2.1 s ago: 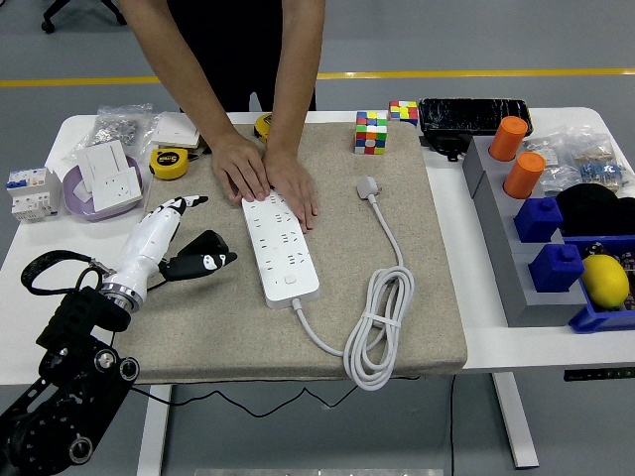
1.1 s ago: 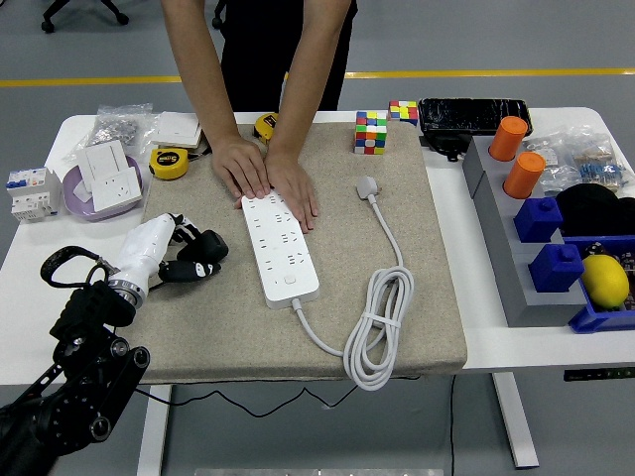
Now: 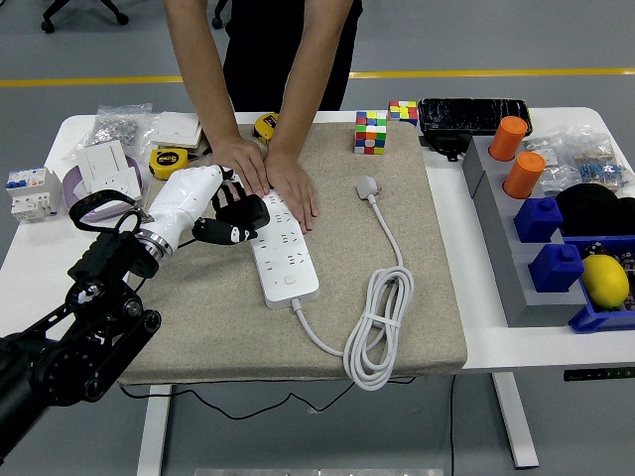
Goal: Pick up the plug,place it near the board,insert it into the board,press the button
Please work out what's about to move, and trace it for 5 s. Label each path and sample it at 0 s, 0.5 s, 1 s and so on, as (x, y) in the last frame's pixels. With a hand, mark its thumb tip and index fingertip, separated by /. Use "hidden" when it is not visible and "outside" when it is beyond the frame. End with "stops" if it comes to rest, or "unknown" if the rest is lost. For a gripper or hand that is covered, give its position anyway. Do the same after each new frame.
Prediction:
black power adapter plug: (243, 215) (242, 231) (243, 237) (242, 239) (243, 241) (241, 240) (240, 242) stops
black and white robot hand: (255, 235)/(244, 197) (252, 250)/(246, 214) (253, 257)/(247, 220) (250, 260)/(246, 222) (252, 261)/(248, 223) (249, 260)/(246, 222) (249, 262)/(246, 224) (253, 261)/(250, 221) (266, 242)/(257, 199) (260, 225)/(246, 194) (216, 242)/(212, 231)

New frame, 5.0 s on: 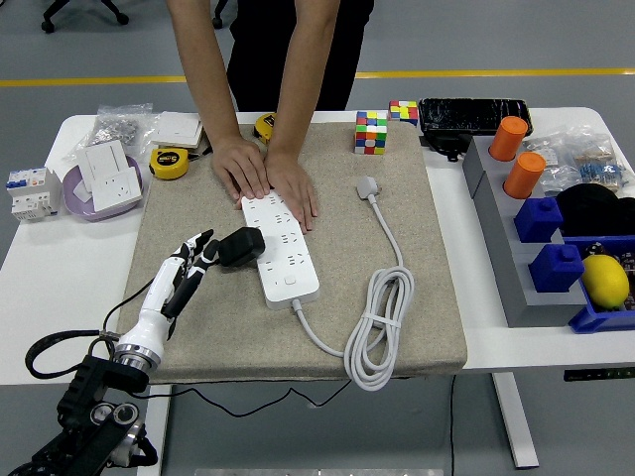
black power adapter plug: (241, 246) (245, 242) (251, 235) stops
black and white robot hand: (216, 242)/(212, 231) (273, 261)/(244, 234) (294, 263)/(264, 227) (301, 277)/(275, 233) (298, 280)/(269, 236) (300, 273)/(273, 230) (286, 265)/(248, 222) (284, 270)/(247, 226) (294, 271)/(257, 224) (301, 268)/(267, 220) (302, 266)/(280, 220)

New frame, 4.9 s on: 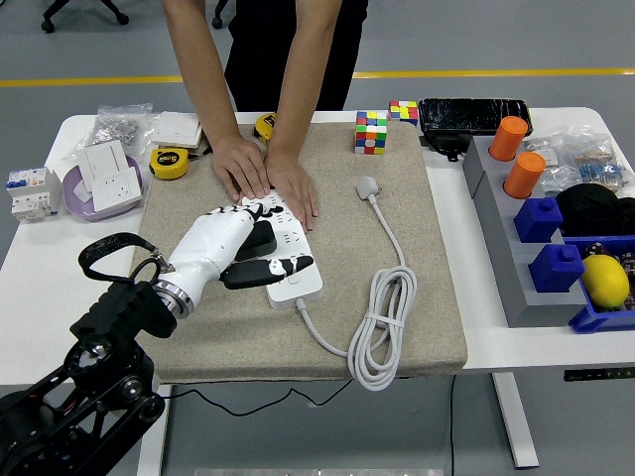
black and white robot hand: (313, 260)/(282, 209) (260, 293)/(274, 261) (272, 308)/(289, 274) (279, 308)/(296, 271) (276, 313)/(294, 276) (270, 298)/(281, 256) (264, 252)/(253, 201) (282, 261)/(258, 203) (296, 302)/(291, 243) (284, 307)/(295, 273) (281, 306)/(295, 278)

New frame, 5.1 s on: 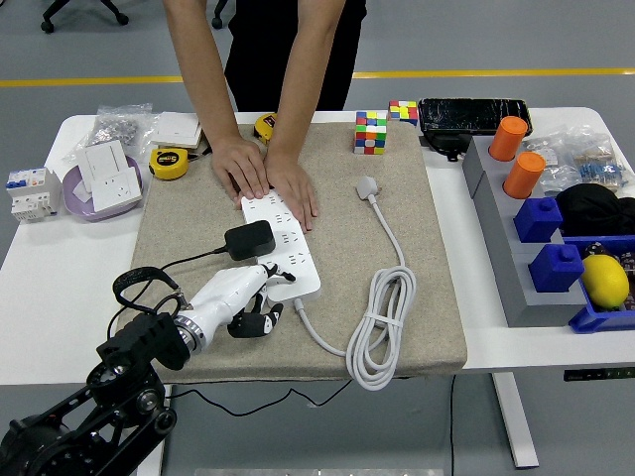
black and white robot hand: (281, 305)/(295, 279) (278, 308)/(294, 279) (275, 282)/(289, 248) (240, 219)/(244, 189) (150, 172)/(144, 159) (128, 168)/(120, 158) (127, 170)/(120, 160) (131, 170)/(124, 161) (129, 170)/(123, 162) (176, 185)/(157, 168) (242, 235)/(222, 193)
human hand on the left: (264, 171)/(268, 193) (264, 171)/(267, 193) (263, 167)/(266, 191) (267, 176)/(269, 202) (275, 211)/(276, 240) (275, 219)/(278, 245) (275, 218)/(278, 243) (275, 218)/(278, 244) (280, 216)/(280, 255) (274, 175)/(276, 204) (266, 168)/(268, 191)

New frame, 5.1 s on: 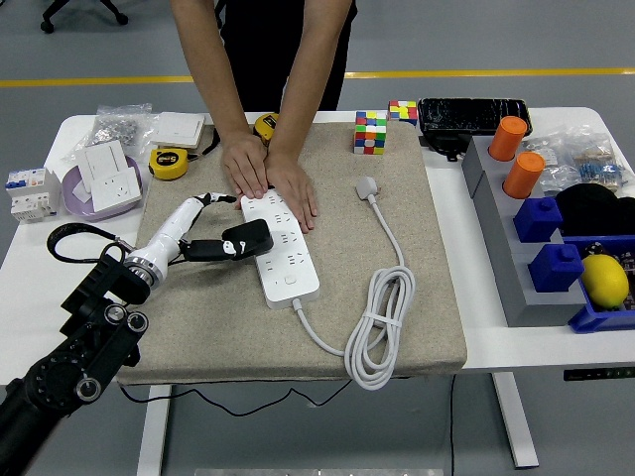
black power adapter plug: (248, 239) (248, 239) (248, 238) (234, 228) (212, 226) (202, 242) (205, 252) stops
black and white robot hand: (256, 246)/(236, 199) (260, 259)/(248, 219) (266, 254)/(247, 220) (254, 241)/(234, 212) (233, 237)/(211, 212) (226, 244)/(205, 223) (214, 211)/(199, 198) (143, 150)/(155, 143) (113, 125)/(151, 137) (152, 128)/(159, 175) (135, 131)/(120, 157)

